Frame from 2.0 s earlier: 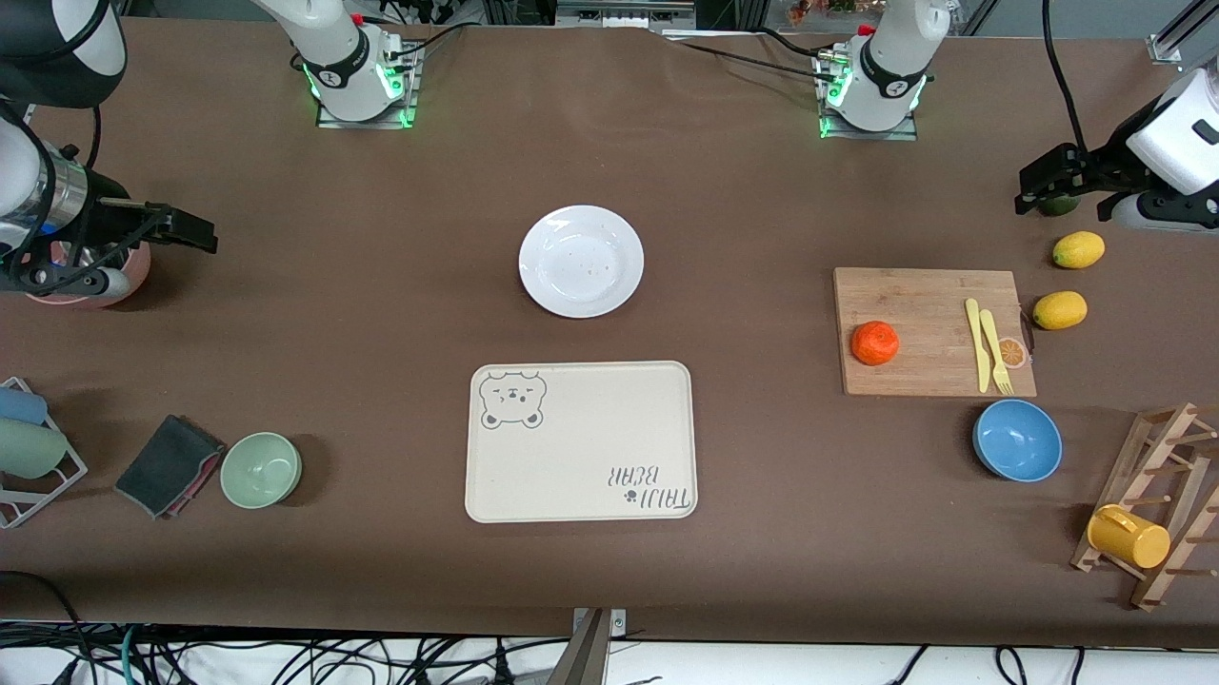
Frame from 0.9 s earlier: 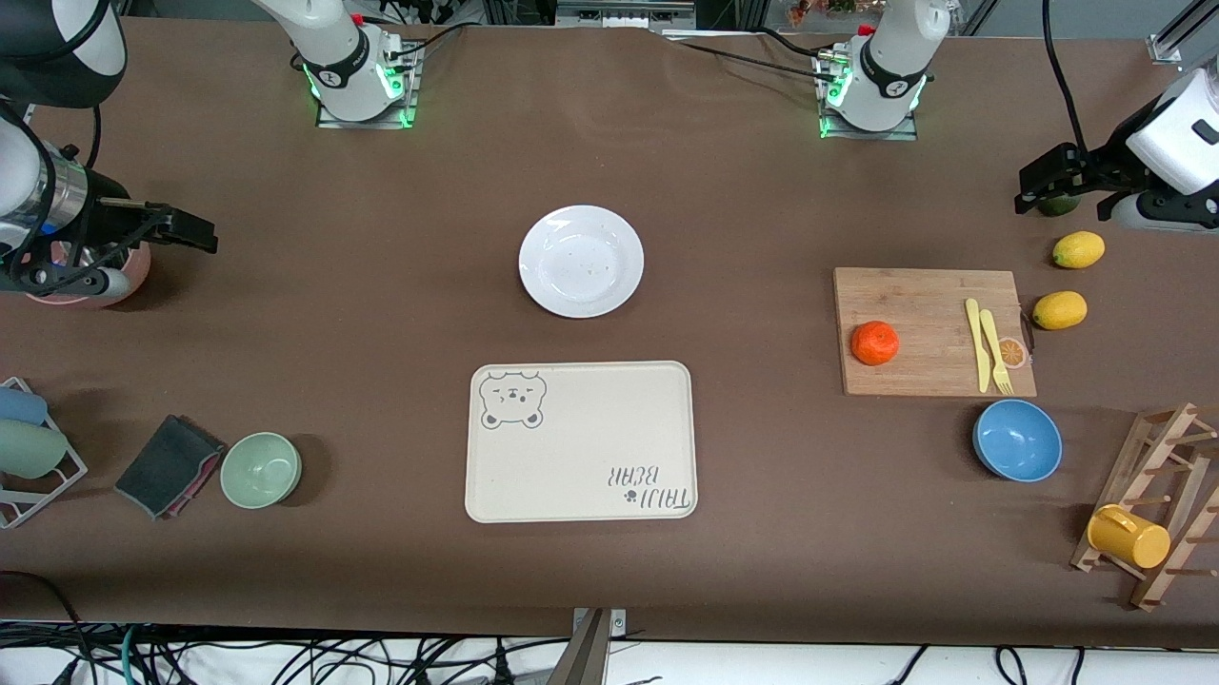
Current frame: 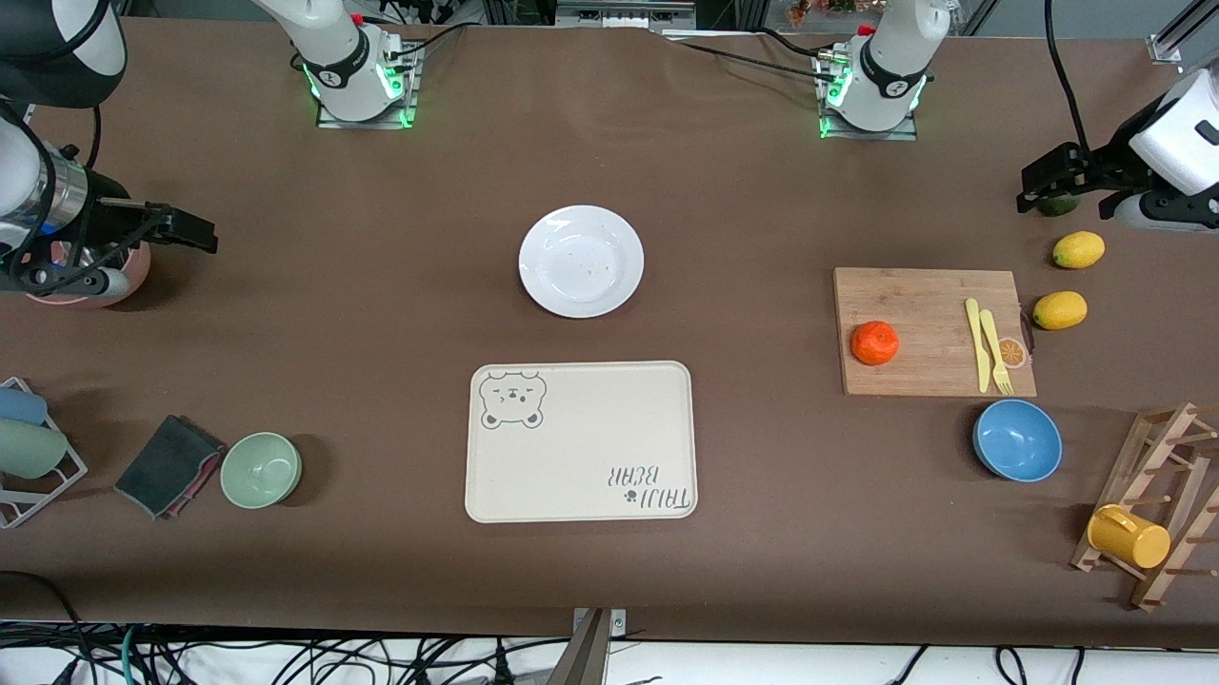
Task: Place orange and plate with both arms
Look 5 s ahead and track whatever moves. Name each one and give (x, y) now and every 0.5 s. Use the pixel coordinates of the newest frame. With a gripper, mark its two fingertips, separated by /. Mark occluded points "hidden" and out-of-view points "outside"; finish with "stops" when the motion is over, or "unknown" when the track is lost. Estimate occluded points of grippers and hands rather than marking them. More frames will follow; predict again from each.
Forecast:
orange: (874, 342) (874, 342) (874, 342) (874, 342) (874, 342) (874, 342) (874, 342) (875, 345) (855, 341) (771, 313) (651, 260)
robot's left gripper: (1022, 204)/(1098, 210) (1024, 204)/(1100, 210) (1032, 233)/(1108, 236) (996, 279)/(1065, 281) (921, 322)/(975, 323) (873, 336)/(923, 334) (859, 339)/(906, 336) (855, 342)/(898, 339) (857, 343)/(894, 341) (748, 309)/(785, 306) (632, 255)/(670, 248)

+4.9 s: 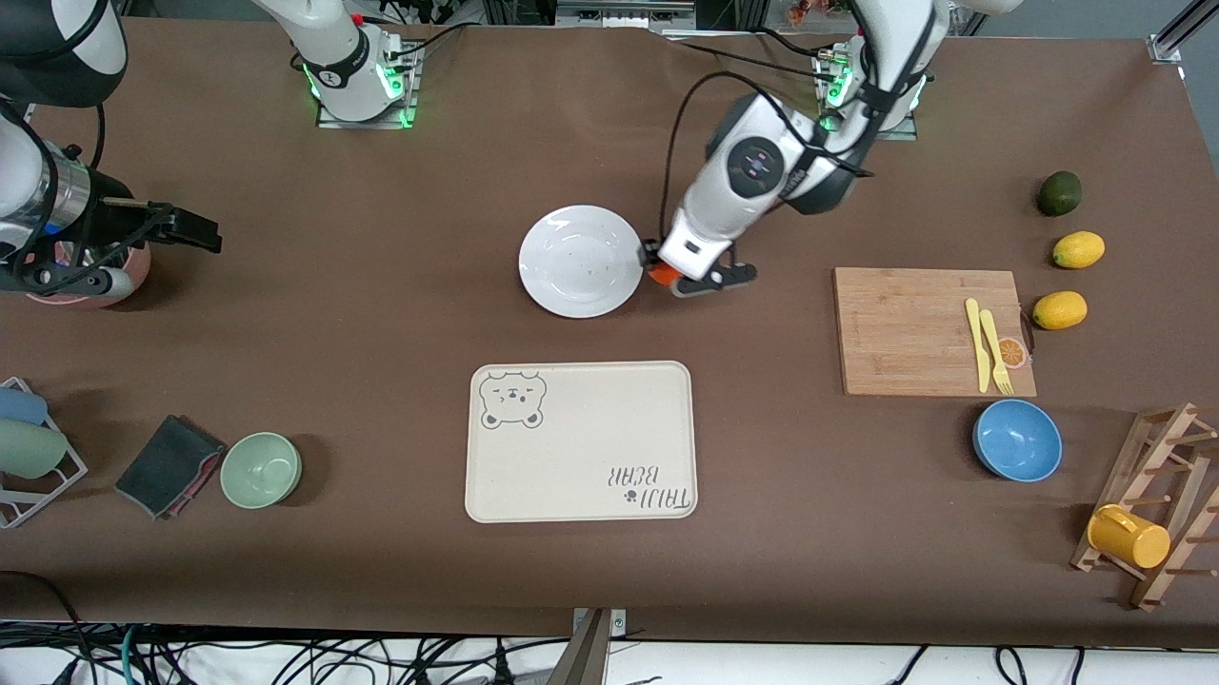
orange: (667, 266) (597, 237) (583, 251) (576, 263) (577, 269) (577, 270) (577, 270) (577, 270) (576, 283) (575, 296) (553, 381)
white plate: (581, 261) (581, 261) (581, 261) (581, 261) (581, 261) (581, 261) (581, 261) (581, 261) (581, 273) (581, 287) (560, 370)
robot's left gripper: (652, 265)/(690, 258) (577, 230)/(616, 224) (563, 244)/(600, 237) (556, 260)/(592, 252) (558, 265)/(600, 256) (597, 279)/(647, 262) (797, 284)/(859, 274) (996, 238)/(1064, 237) (1028, 225)/(1104, 221) (1030, 236)/(1108, 231) (1041, 222)/(1122, 216)
robot's right gripper: (147, 241)/(215, 245) (147, 241)/(215, 245) (149, 242)/(217, 246) (264, 264)/(320, 262) (360, 265)/(404, 263) (444, 239)/(479, 236) (488, 242)/(514, 236) (509, 250)/(535, 243) (536, 256)/(544, 253) (537, 279)/(539, 278) (516, 350)/(518, 350)

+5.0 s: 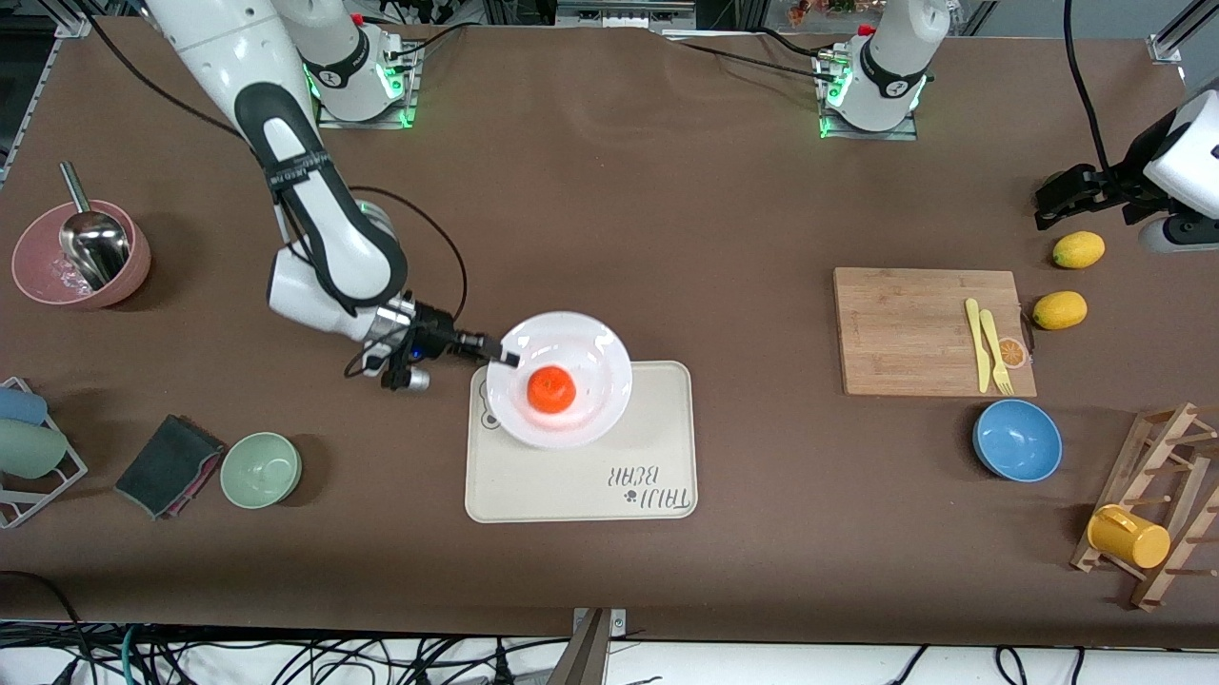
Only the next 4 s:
orange: (551, 390) (552, 452) stops
white plate: (558, 379) (562, 440) stops
robot's right gripper: (514, 360)/(516, 360) (521, 418)/(523, 419) (491, 433)/(509, 434) (388, 410)/(431, 398) (274, 333)/(331, 321) (201, 282)/(266, 274) (121, 240)/(191, 237) stops

